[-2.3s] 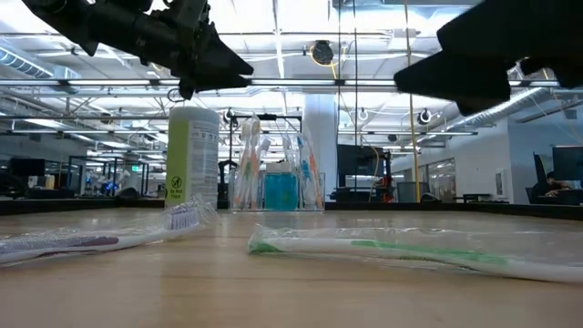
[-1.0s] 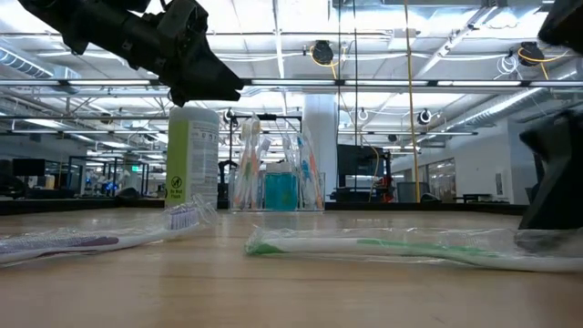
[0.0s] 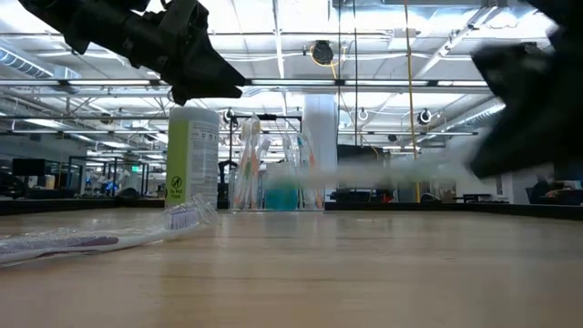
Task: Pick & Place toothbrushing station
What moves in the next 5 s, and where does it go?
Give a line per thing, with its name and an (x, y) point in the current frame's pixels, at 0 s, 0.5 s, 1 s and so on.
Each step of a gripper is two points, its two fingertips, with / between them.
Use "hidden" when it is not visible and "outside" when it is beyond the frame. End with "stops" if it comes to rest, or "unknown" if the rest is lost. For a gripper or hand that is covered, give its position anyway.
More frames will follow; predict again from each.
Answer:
green wrapped toothbrush: (378, 173) (354, 156) (329, 139) (319, 149) (314, 151) (310, 153) (308, 166) stops
robot's left gripper: (242, 93)/(245, 81) (240, 97)/(244, 84) (243, 95)/(247, 84) (247, 88)/(252, 79) (247, 88)/(252, 79) (246, 89)/(252, 79) (245, 93)/(251, 84) (244, 95)/(250, 86) (244, 96)/(249, 86) (238, 100)/(241, 84) (206, 104)/(203, 82)
robot's right gripper: (485, 183)/(481, 180) (362, 82)/(361, 80) (353, 85)/(351, 84) (346, 121)/(345, 120) (330, 125)/(325, 119) (319, 124)/(313, 112) (310, 139)/(306, 126) (302, 127)/(300, 116) (282, 96)/(285, 98) (296, 135)/(299, 139) (292, 120)/(291, 125)

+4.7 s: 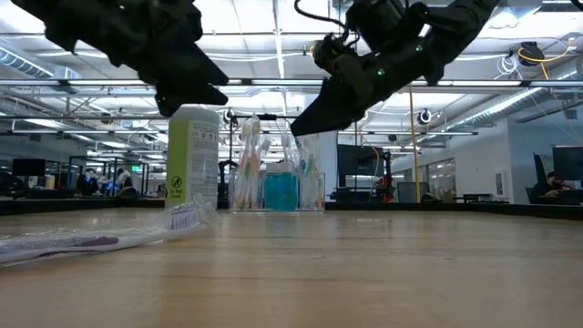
purple wrapped toothbrush: (100, 240) (100, 240) (99, 240) (92, 240) (95, 235) (125, 215) (174, 185) (224, 155) (245, 147) (245, 152) (246, 158)
robot's left gripper: (229, 99)/(228, 80) (203, 124)/(198, 100) (199, 208)/(205, 193) (189, 216)/(200, 202) (195, 216)/(197, 212) (226, 169)/(226, 168) (251, 123)/(251, 123) (259, 113)/(259, 113) (257, 61)/(257, 61) (253, 84)/(253, 84) (253, 121)/(253, 121)
robot's right gripper: (293, 129)/(294, 133) (296, 122)/(294, 127) (321, 138)/(318, 141) (323, 137)/(320, 140) (323, 137)/(320, 140) (322, 137)/(319, 140) (322, 138)/(319, 141) (321, 138)/(319, 141) (320, 141)/(319, 144) stops

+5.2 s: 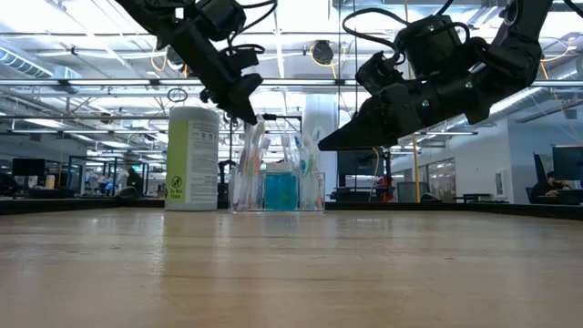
blue wrapped toothbrush: hidden hidden hidden hidden hidden hidden hidden hidden hidden (249, 133) (267, 118)
robot's left gripper: (254, 126)/(255, 126) (252, 126)/(254, 127) (249, 109)/(254, 108) (94, 110)/(84, 100) outside outside outside outside outside (194, 124)/(194, 124) (279, 65)/(279, 65)
robot's right gripper: (322, 145)/(320, 148) (322, 147)/(321, 149) (323, 147)/(322, 151) (327, 158)/(327, 163) (330, 163)/(330, 168) (330, 164)/(330, 168) (330, 163)/(330, 168) (330, 163)/(330, 168) (330, 163)/(330, 168) (320, 140)/(320, 147) (318, 80)/(312, 91)

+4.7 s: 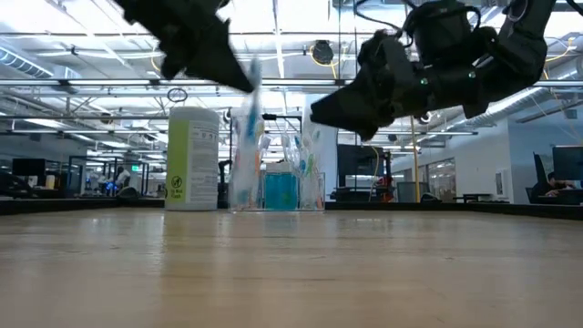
blue wrapped toothbrush: (249, 133) (280, 108) (282, 99) (281, 123) (282, 136) (286, 122) (298, 118) (315, 131) (319, 143) (320, 153) (321, 157)
robot's left gripper: (246, 94)/(246, 94) (283, 65)/(283, 65) (290, 54)/(290, 54) (275, 76)/(276, 76) (272, 85)/(272, 84) (241, 91)/(241, 86) (206, 17)/(208, 6) (204, 26)/(206, 17) stops
robot's right gripper: (313, 112)/(313, 121) (313, 70)/(309, 83) (269, 80)/(267, 97) (270, 93)/(269, 99) (271, 110)/(271, 112) (273, 116)/(273, 117) (315, 59)/(316, 60) (318, 104)/(319, 105) (315, 123)/(316, 123) (317, 138)/(319, 139) (319, 145)/(322, 146)

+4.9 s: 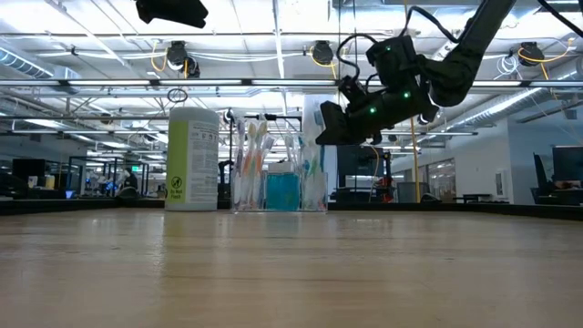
robot's left gripper: (206, 25)/(208, 15) (206, 25)/(208, 15) (206, 25)/(208, 15) (206, 25)/(208, 15) (207, 24)/(209, 15) (213, 15)/(214, 5) (213, 15)/(214, 5) (213, 15)/(214, 5) (213, 15)/(214, 5) outside (148, 17)/(150, 8)
robot's right gripper: (318, 141)/(320, 142) (318, 150)/(326, 151) (318, 138)/(327, 140) (323, 151)/(332, 152) (328, 98)/(337, 102) (325, 86)/(333, 90) (320, 115)/(328, 117) (337, 114)/(345, 118) (318, 135)/(326, 139) (328, 116)/(335, 119) (385, 81)/(385, 83)

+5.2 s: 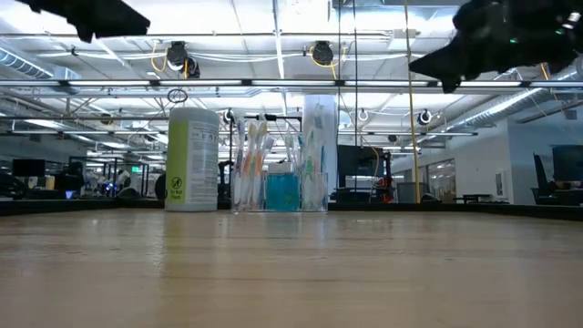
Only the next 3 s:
robot's left gripper: (151, 29)/(153, 21) (154, 82)/(160, 79) (149, 82)/(154, 78) (143, 76)/(145, 71) (141, 85)/(142, 81) stops
robot's right gripper: (407, 64)/(407, 64) (440, 70)/(440, 70) (435, 93)/(435, 93) (434, 99)/(434, 99) (434, 115)/(434, 115) stops

